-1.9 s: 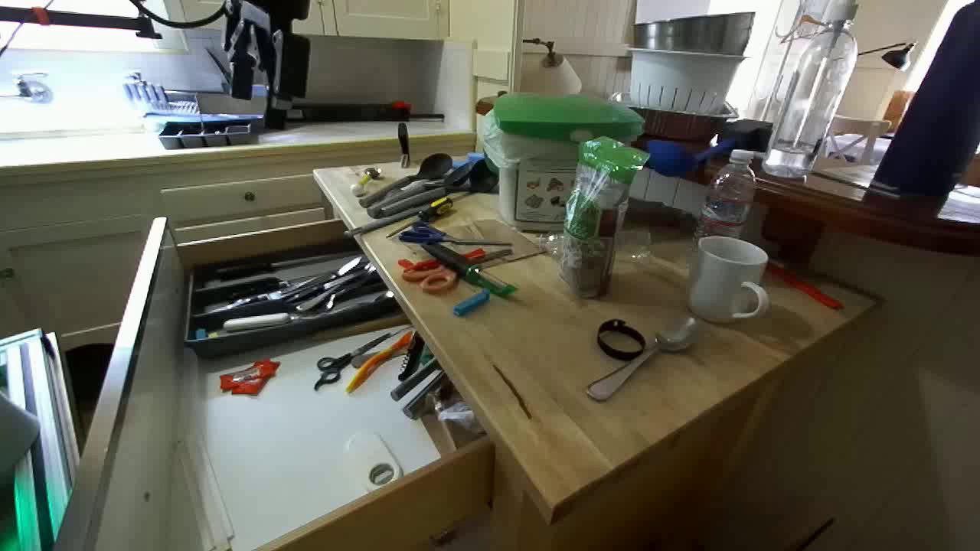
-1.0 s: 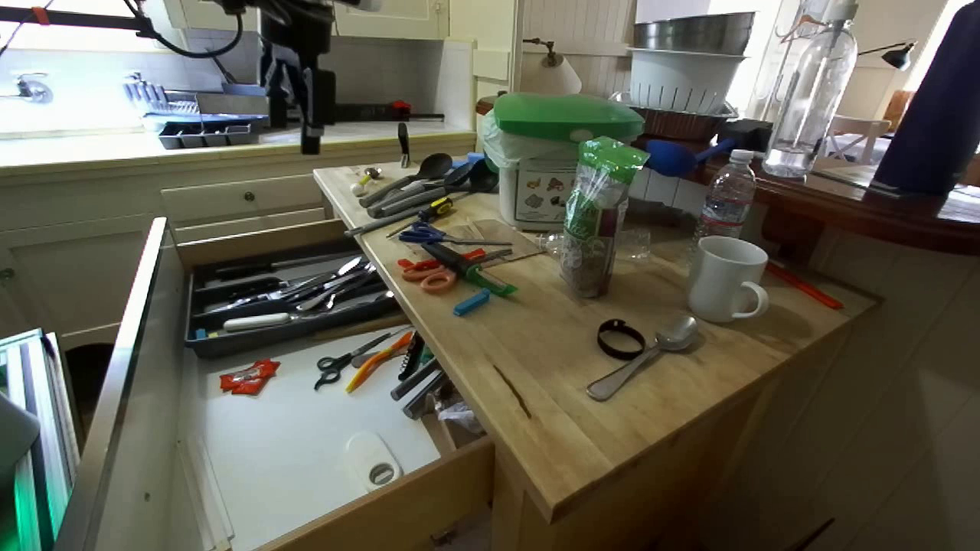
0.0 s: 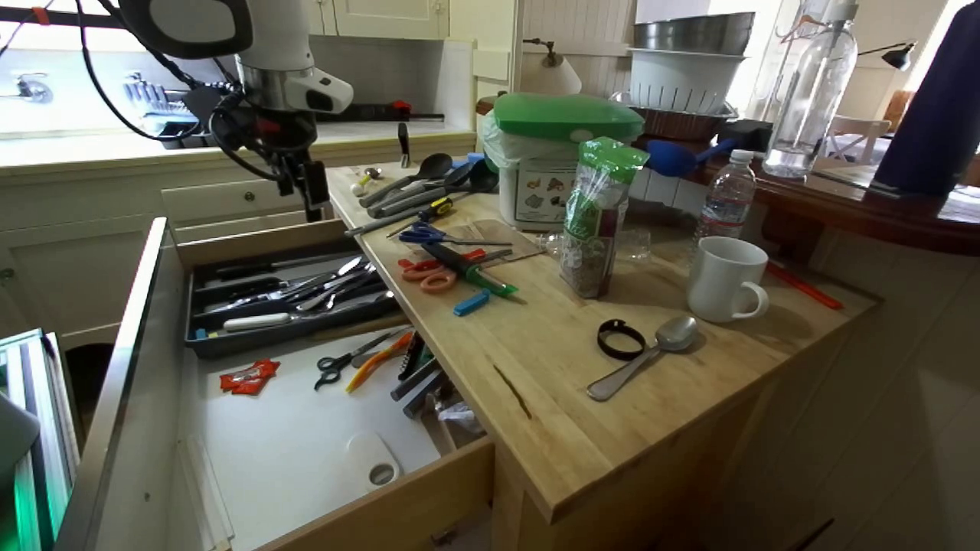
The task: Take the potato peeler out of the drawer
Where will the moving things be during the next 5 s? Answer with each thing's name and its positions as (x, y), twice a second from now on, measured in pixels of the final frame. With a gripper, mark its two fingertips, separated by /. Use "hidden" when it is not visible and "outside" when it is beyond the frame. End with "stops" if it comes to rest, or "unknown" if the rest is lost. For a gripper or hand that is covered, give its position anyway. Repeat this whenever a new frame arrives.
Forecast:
gripper: (315, 221)/(288, 198) (315, 242)/(294, 219) (309, 268)/(295, 244) (282, 306)/(270, 280) (293, 319)/(282, 297) (294, 315)/(282, 291) (302, 302)/(299, 274) (293, 317)/(297, 290) (286, 326)/(290, 308) (286, 327)/(289, 315) (288, 308)/(288, 297)

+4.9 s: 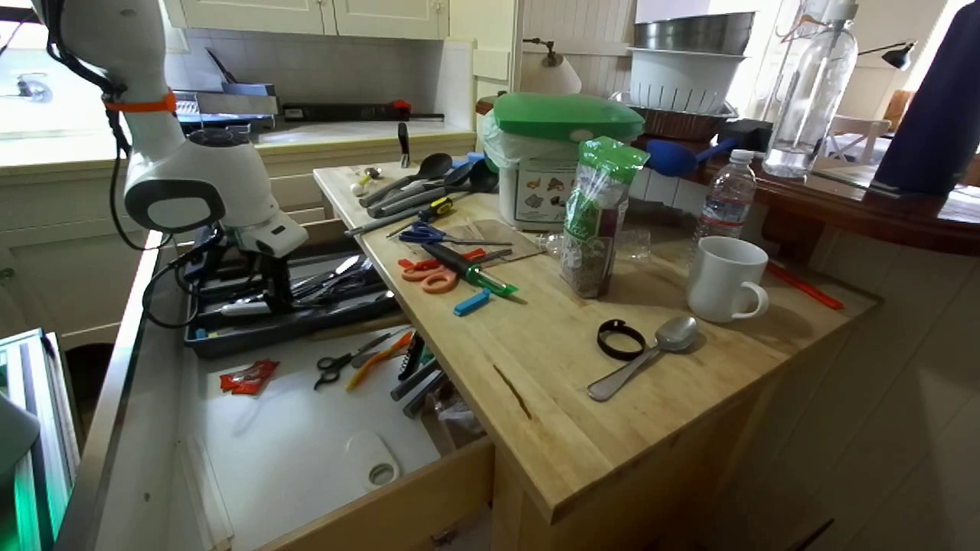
white-handled potato peeler: (277, 305) (269, 264) (254, 233) (277, 208) (303, 176) (329, 144) (379, 97) (435, 64) (463, 52) (477, 41) (490, 67)
gripper: (289, 314)/(289, 303) (283, 266)/(280, 257) (263, 242)/(258, 233) (287, 214)/(278, 207) (324, 164)/(314, 156) (337, 156)/(327, 147) (391, 89)/(382, 78) (459, 61)/(453, 49) (480, 41)/(475, 30) (489, 29)/(485, 17) (495, 86)/(496, 69)

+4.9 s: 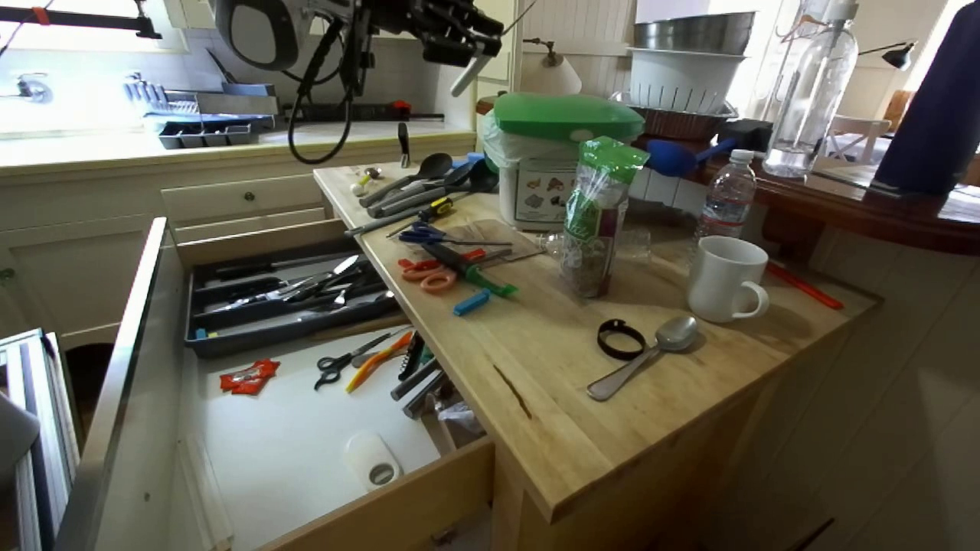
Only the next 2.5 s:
white-handled potato peeler: (492, 49) (487, 116) (483, 177) (486, 198) (489, 219) (492, 236)
gripper: (500, 56)/(500, 40) (475, 147)/(478, 131) (472, 185)/(478, 167) (481, 222)/(490, 206) (482, 230)/(495, 207) (446, 172)/(458, 132)

